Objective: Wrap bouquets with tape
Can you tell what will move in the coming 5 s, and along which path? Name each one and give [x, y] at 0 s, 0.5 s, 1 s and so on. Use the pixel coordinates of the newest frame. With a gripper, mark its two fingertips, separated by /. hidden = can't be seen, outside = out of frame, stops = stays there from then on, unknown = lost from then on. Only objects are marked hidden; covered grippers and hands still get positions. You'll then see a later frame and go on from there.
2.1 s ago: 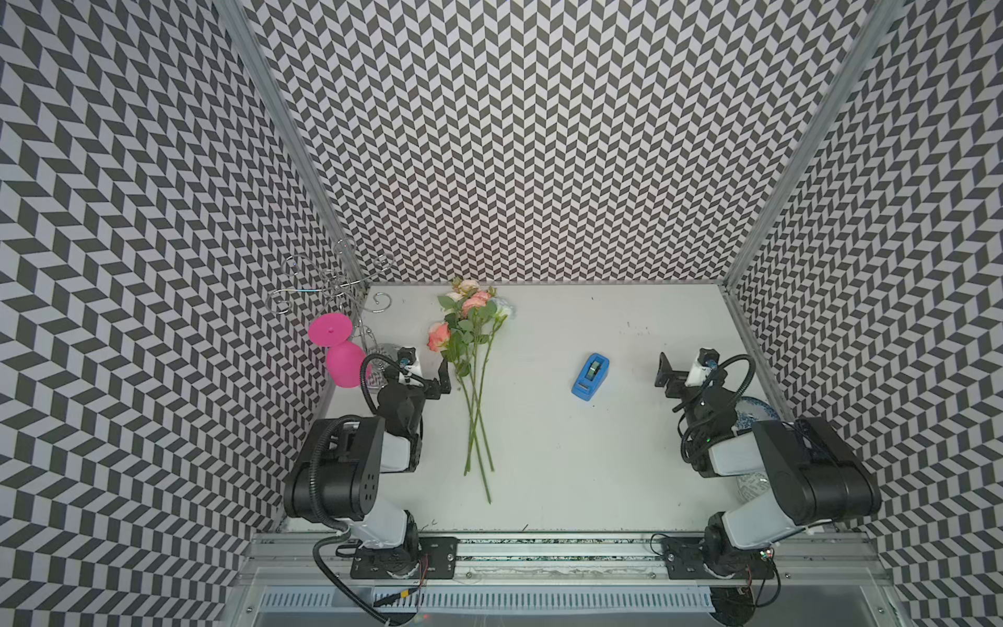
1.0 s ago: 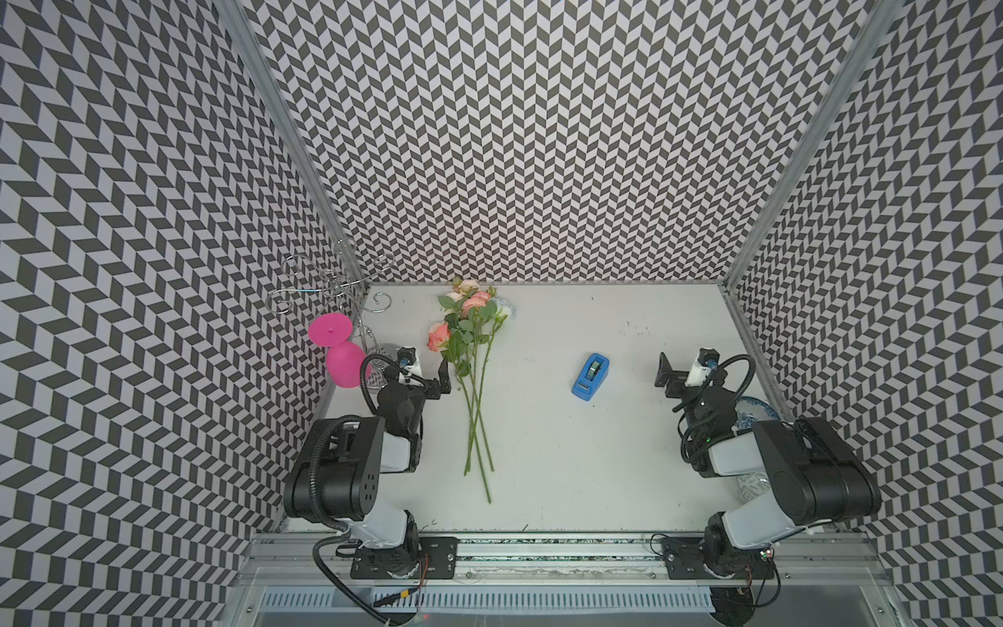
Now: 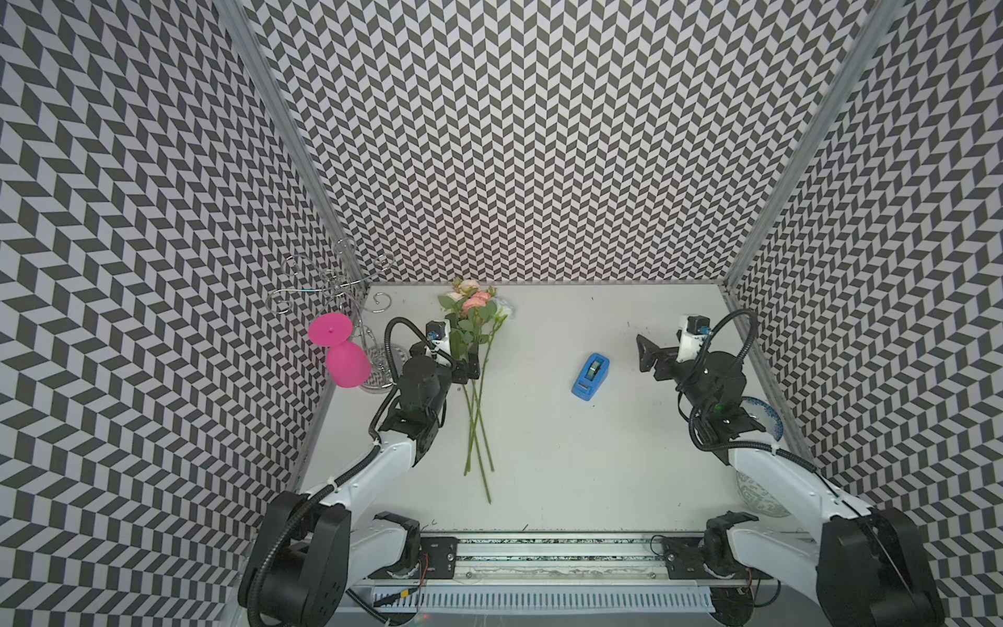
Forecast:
bouquet of pink roses: [472, 351] [472, 351] [472, 351] [472, 351] [469, 352] [458, 356] [483, 364] [513, 375] [518, 376] [531, 384] [532, 386]
robot's left gripper: [435, 337]/[475, 341] [435, 354]/[469, 348] [436, 385]/[463, 370] [432, 392]/[455, 374] [434, 395]/[456, 378] [435, 396]/[457, 379] [443, 396]/[465, 381] [454, 386]/[477, 374] [458, 385]/[480, 373] stops
robot's right gripper: [638, 337]/[676, 333] [581, 353]/[613, 341] [486, 392]/[518, 378] [463, 404]/[488, 390] [466, 398]/[485, 388] [483, 393]/[487, 391] [526, 401]/[529, 399] [550, 412]/[556, 406] [562, 414]/[564, 411] [574, 420]/[579, 413] [567, 412]/[570, 408]

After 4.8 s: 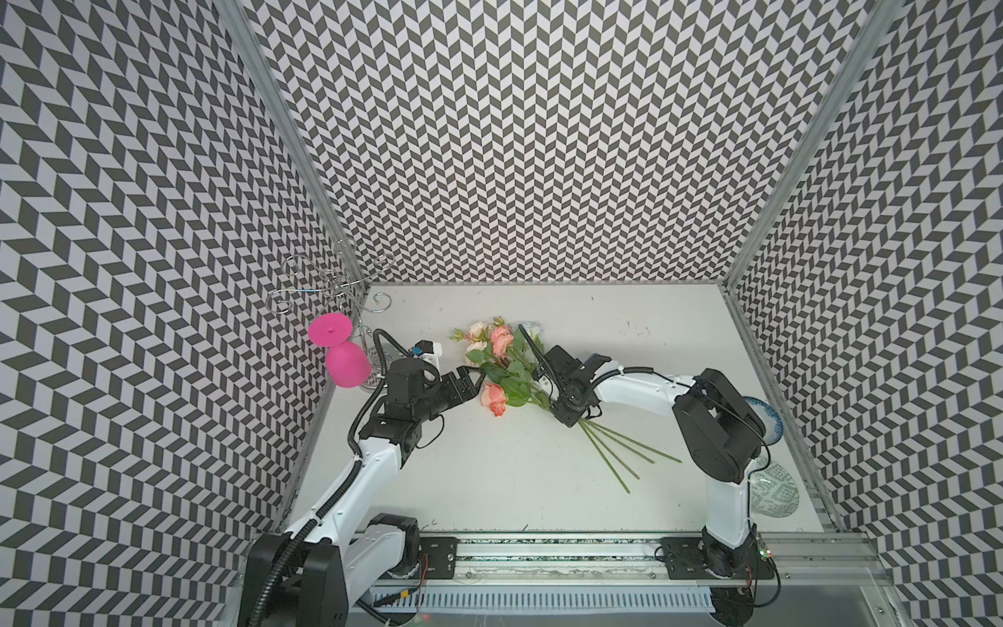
robot's left gripper: [462, 382]/[485, 372] [464, 382]/[486, 370] [472, 382]/[494, 371] [472, 381]/[495, 370] [479, 370]/[505, 359] [541, 361]/[560, 362] [580, 355]/[592, 359] [585, 369]/[594, 372] [584, 376]/[592, 378] stops
robot's right gripper: [564, 415]/[571, 407] [572, 417]/[578, 410] [581, 422]/[583, 419] [575, 421]/[576, 419] [567, 420]/[576, 408] [597, 377]/[615, 374] [598, 382]/[611, 384] [596, 390]/[608, 393] stops

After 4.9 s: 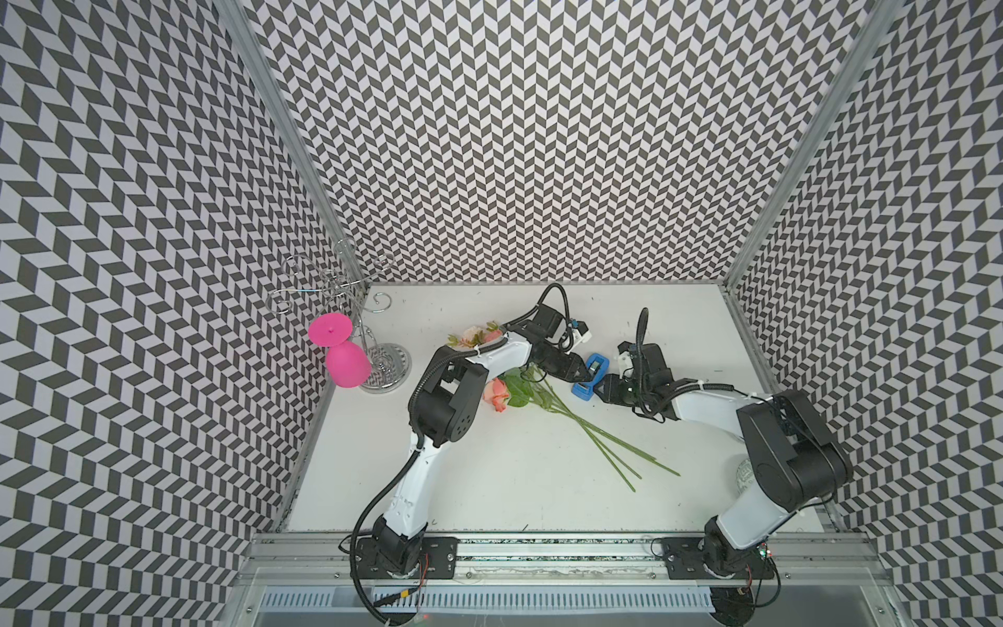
robot's left gripper: [586, 377]/[592, 379] [588, 379]/[591, 380] [590, 379]/[592, 380] [590, 382]/[590, 382] [584, 387]/[584, 387] [579, 410]/[580, 410] [576, 421]/[577, 421] [576, 424]/[577, 424] [573, 425]/[574, 426] [572, 426]/[578, 427] [567, 423]/[584, 427]

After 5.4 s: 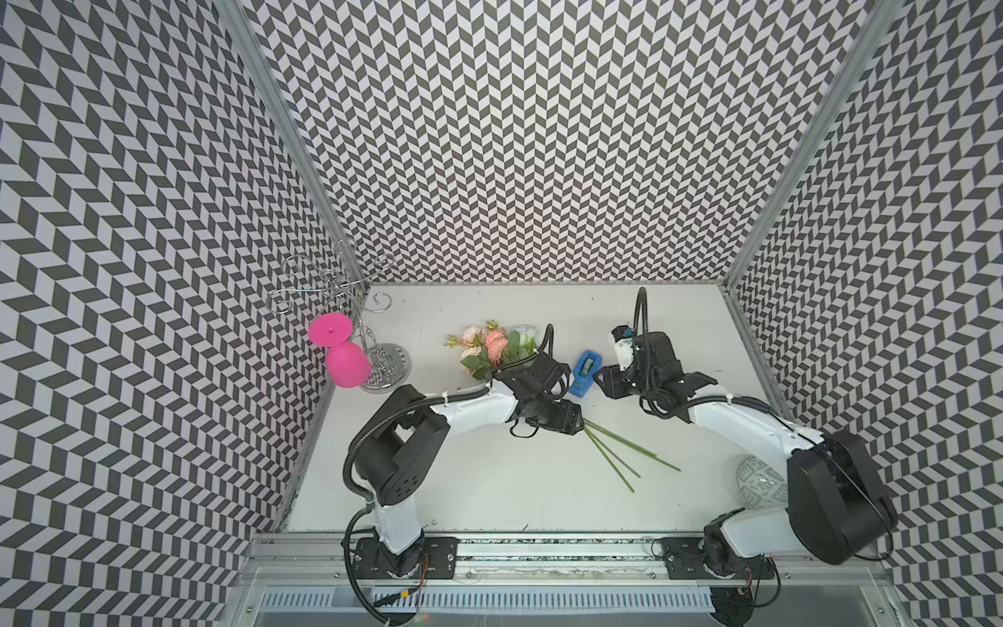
robot's left gripper: [558, 422]/[583, 426] [536, 413]/[563, 412] [534, 412]/[559, 411] [535, 412]/[560, 411] [531, 416]/[555, 415] [529, 414]/[552, 413] [522, 411]/[544, 409] stops
robot's right gripper: [593, 377]/[608, 373] [599, 361]/[612, 349] [576, 417]/[586, 393] [575, 423]/[582, 405] [575, 423]/[580, 409] [575, 421]/[580, 408] [574, 418]/[579, 405] [573, 422]/[578, 410] [574, 419]/[578, 409] [573, 417]/[578, 405] [572, 423]/[576, 413]

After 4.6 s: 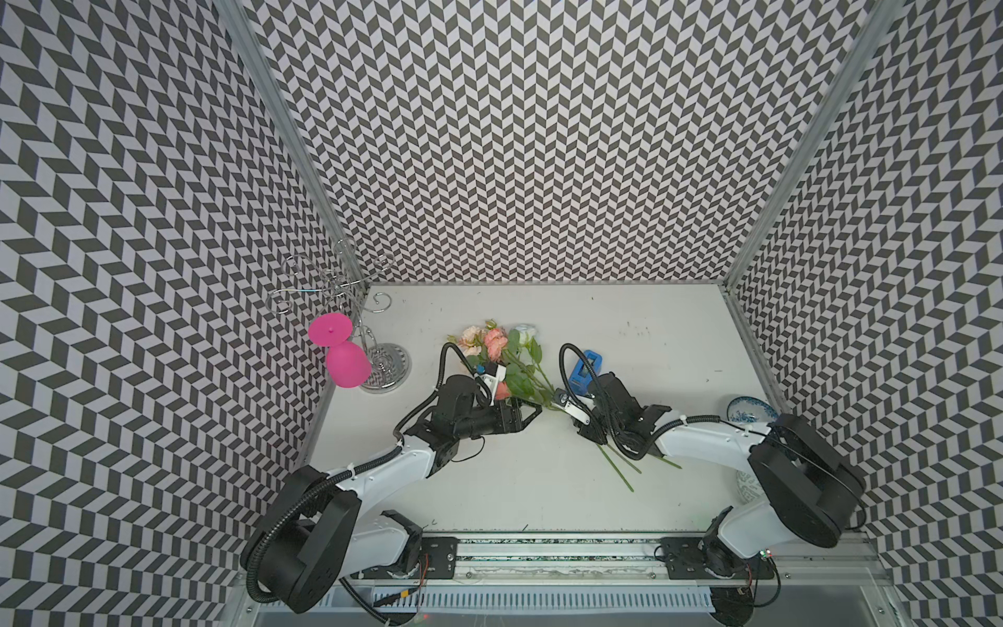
robot's left gripper: [520, 412]/[541, 409] [518, 413]/[539, 410] [517, 412]/[538, 409] [517, 413]/[537, 409] [515, 414]/[535, 410] [515, 412]/[534, 408] [515, 412]/[535, 409] [515, 413]/[535, 409] [519, 409]/[540, 402] [539, 387]/[562, 389] [544, 341]/[563, 368]
robot's right gripper: [572, 418]/[577, 407] [571, 422]/[575, 412] [569, 418]/[572, 409] [572, 413]/[575, 406] [571, 408]/[573, 403] [571, 405]/[572, 402] [571, 405]/[572, 403] [566, 403]/[572, 392] [593, 372]/[622, 352] [586, 399]/[605, 386] [592, 379]/[617, 364]

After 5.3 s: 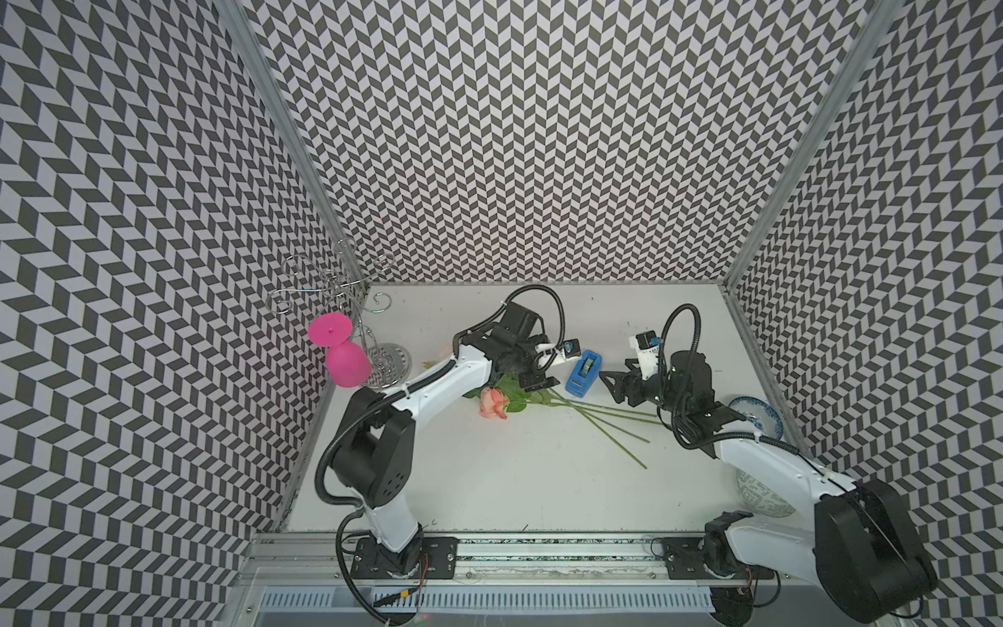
robot's left gripper: [554, 355]/[559, 383] [555, 382]/[554, 407] [555, 384]/[554, 407] [555, 390]/[554, 405] [558, 397]/[558, 402] [557, 396]/[556, 398] [556, 392]/[556, 394] [559, 382]/[556, 400] [559, 380]/[557, 397] [562, 386]/[561, 398] [560, 396]/[560, 397]

